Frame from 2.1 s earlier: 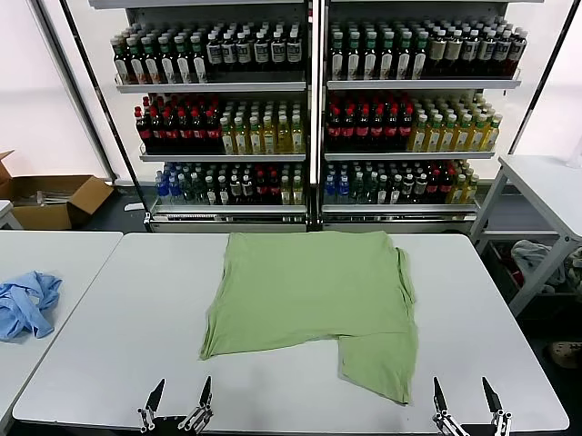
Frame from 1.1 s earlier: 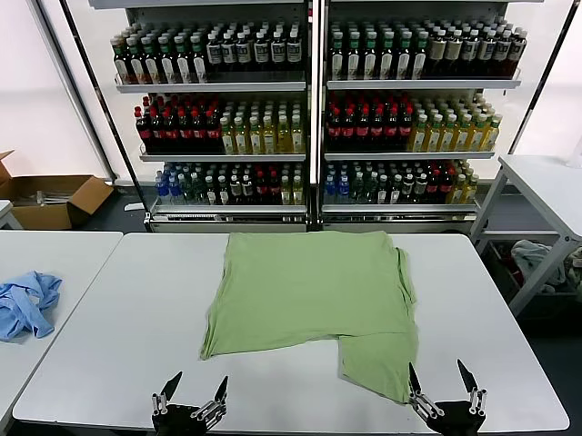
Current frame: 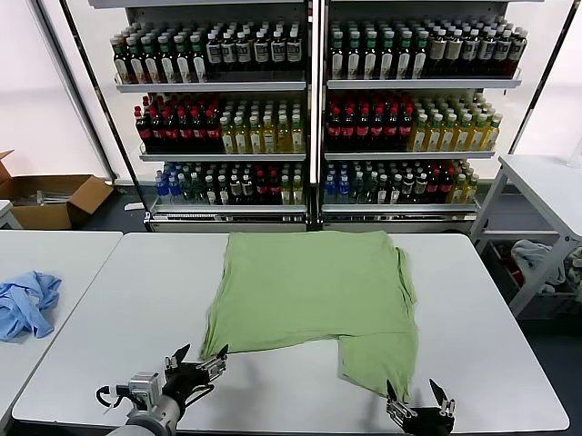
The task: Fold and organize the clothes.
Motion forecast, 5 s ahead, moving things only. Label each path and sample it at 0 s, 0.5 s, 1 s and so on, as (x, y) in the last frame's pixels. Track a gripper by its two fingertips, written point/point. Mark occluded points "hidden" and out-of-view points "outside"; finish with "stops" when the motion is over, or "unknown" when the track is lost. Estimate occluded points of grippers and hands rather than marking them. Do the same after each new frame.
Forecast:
green polo shirt: (316, 299) (316, 299) (316, 299) (316, 298) (316, 297) (319, 285) (321, 273) (321, 271) (316, 270) stops
robot's left gripper: (192, 347)/(228, 347) (198, 348)/(223, 348) (213, 352)/(218, 352) (216, 353)/(217, 354) (213, 337)/(215, 337) (213, 311)/(215, 311) (220, 283)/(221, 283) (232, 267)/(234, 267) (229, 262)/(231, 262) (226, 263)/(234, 263) (215, 262)/(243, 262)
robot's right gripper: (424, 383)/(383, 384) (415, 385)/(379, 386) (400, 389)/(388, 389) (398, 388)/(395, 388) (418, 356)/(415, 356) (429, 321)/(426, 321) (427, 281)/(424, 281) (416, 265)/(413, 266) (399, 250)/(397, 251) (400, 252)/(390, 255) (409, 244)/(379, 250)

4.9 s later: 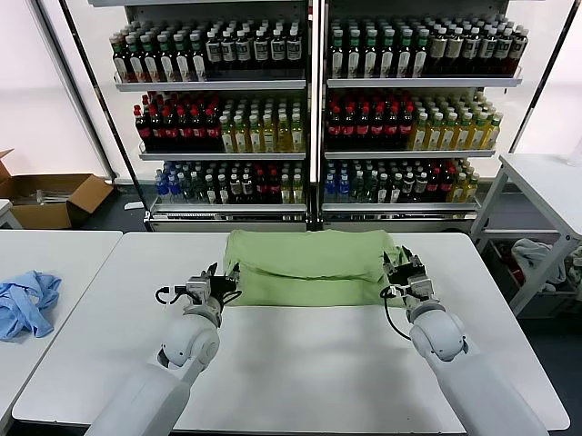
green polo shirt: (312, 269) (313, 269) (314, 269) (316, 269) (316, 269) (316, 269) (317, 271) (317, 287) (316, 312) (315, 336) (315, 348)
robot's left gripper: (217, 263)/(241, 263) (211, 277)/(245, 279) (212, 294)/(245, 295) (206, 296)/(238, 294) (217, 294)/(241, 293) (226, 296)/(240, 296) (230, 298)/(232, 298) (217, 314)/(219, 314) (202, 359)/(204, 359) (188, 384)/(190, 384) (184, 395)/(196, 397)
robot's right gripper: (406, 245)/(381, 250) (422, 266)/(387, 270) (437, 300)/(402, 300) (432, 302)/(399, 301) (418, 295)/(398, 295) (408, 299)/(406, 299) (413, 298)/(411, 298) (410, 318)/(407, 318) (425, 367)/(422, 367) (434, 394)/(431, 395) (437, 402)/(432, 403)

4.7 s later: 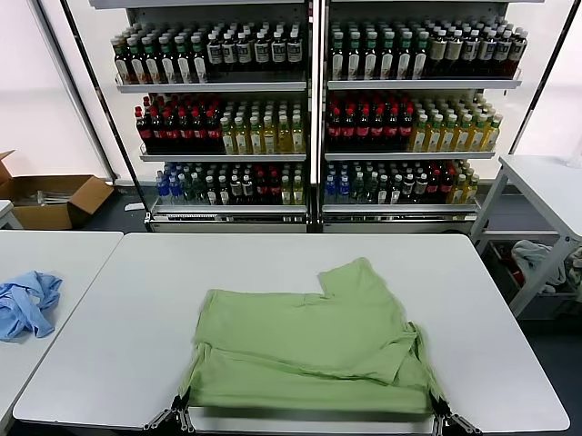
robot's left gripper: (187, 389)/(190, 390) (176, 394)/(199, 397) (158, 364)/(207, 370) (178, 304)/(221, 309) (190, 287)/(226, 292) (186, 288)/(219, 292) (197, 291)/(228, 294) (209, 298)/(229, 300) (225, 301)/(228, 301) (220, 286)/(222, 287) (217, 293)/(219, 293)
robot's right gripper: (435, 400)/(432, 401) (445, 394)/(429, 396) (477, 358)/(433, 365) (458, 287)/(417, 291) (417, 254)/(385, 259) (385, 259)/(357, 267) (376, 264)/(349, 273) (366, 272)/(350, 279) (364, 282)/(361, 283) (368, 262)/(366, 263) (381, 267)/(379, 268)

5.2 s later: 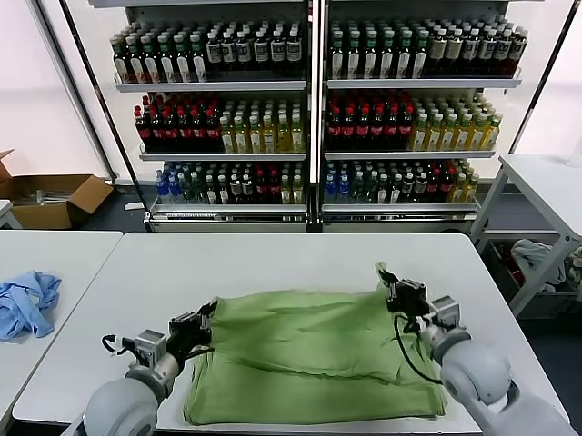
green polo shirt: (315, 357) (314, 373) (316, 378) (321, 380) (325, 380) (326, 380) (326, 380) (327, 380) (328, 380) (328, 380) (301, 373)
robot's left gripper: (215, 306)/(217, 306) (210, 331)/(212, 332) (214, 340)/(216, 341) (218, 351)/(220, 351) (212, 344)/(223, 348) (195, 342)/(231, 353) (201, 360)/(241, 366) (199, 359)/(237, 358) (207, 368)/(234, 365) (226, 368)/(231, 367) (196, 348)/(199, 347)
robot's right gripper: (383, 282)/(380, 283) (400, 317)/(397, 319) (415, 342)/(412, 343) (427, 338)/(424, 339) (447, 334)/(433, 336) (478, 315)/(437, 315) (506, 342)/(458, 339) (524, 351)/(475, 345) (527, 347)/(478, 340) (529, 346)/(479, 338) (528, 339)/(478, 331)

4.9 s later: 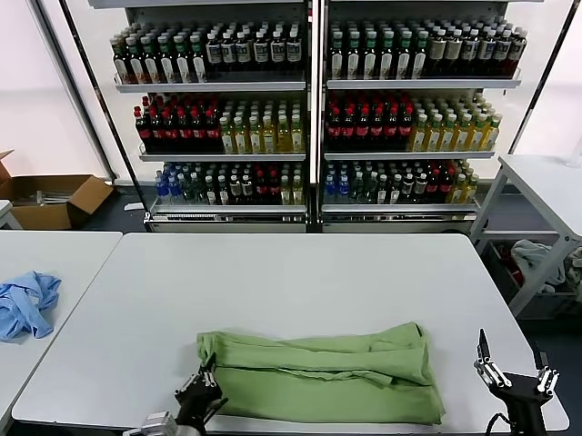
green polo shirt: (318, 375) (230, 362) (215, 358) (234, 357) (241, 357) (244, 360) (247, 361) stops
robot's left gripper: (210, 353)/(212, 353) (111, 323)/(114, 321) (132, 317)/(135, 316) (210, 315)/(213, 315) (258, 322)/(261, 322) (281, 335)/(283, 335) (292, 336)/(313, 343) (301, 339)/(340, 355) (206, 325)/(245, 332) (181, 336)/(219, 337) (190, 351)/(220, 350)
robot's right gripper: (529, 340)/(479, 332) (525, 336)/(476, 328) (525, 334)/(475, 326) (523, 332)/(473, 324) (521, 332)/(472, 324) (520, 332)/(471, 324) (517, 331)/(468, 324) (516, 327)/(467, 319) stops

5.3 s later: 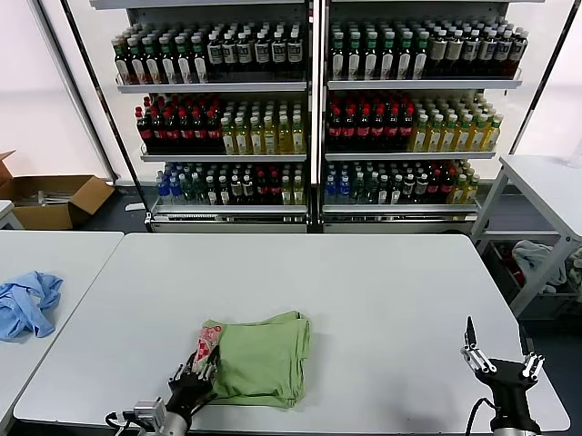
green polo shirt: (252, 362) (198, 337) (144, 312) (146, 307) (186, 316) (210, 319) (224, 319) stops
robot's left gripper: (203, 351)/(221, 351) (215, 345)/(218, 345) (133, 299)/(136, 299) (121, 266)/(125, 267) (227, 313)/(231, 314) (259, 292)/(269, 296) (236, 266)/(271, 278) (201, 280)/(243, 291) (188, 289)/(231, 300) (184, 295)/(226, 305) (180, 299)/(222, 308)
robot's right gripper: (517, 327)/(468, 320) (517, 322)/(467, 315) (511, 315)/(462, 308) (511, 317)/(463, 310) (511, 318)/(463, 311) (506, 314)/(458, 308) (470, 300)/(426, 297) (374, 284)/(339, 286) (308, 294)/(276, 301) (289, 308)/(264, 316) (277, 317)/(271, 318)

